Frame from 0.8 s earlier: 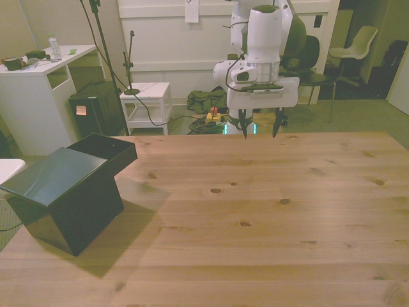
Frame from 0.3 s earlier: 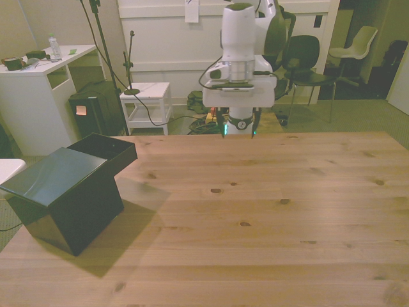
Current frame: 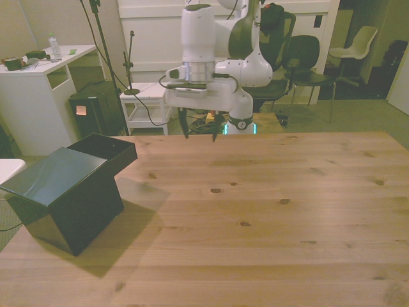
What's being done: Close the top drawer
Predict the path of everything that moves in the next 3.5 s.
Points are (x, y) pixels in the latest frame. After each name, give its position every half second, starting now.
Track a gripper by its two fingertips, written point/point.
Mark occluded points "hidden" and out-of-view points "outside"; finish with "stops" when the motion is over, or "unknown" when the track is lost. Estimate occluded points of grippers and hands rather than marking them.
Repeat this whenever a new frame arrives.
black top drawer: (93, 158) (93, 158) (93, 158) (93, 158) (93, 158) (88, 161) (77, 169) (70, 174)
gripper: (187, 136)/(211, 139) (143, 141)/(166, 147) (141, 143)/(164, 150) (144, 146)/(154, 149) (138, 144)/(139, 145) (125, 146)/(125, 146) (116, 153)/(116, 153) (104, 158)/(104, 158)

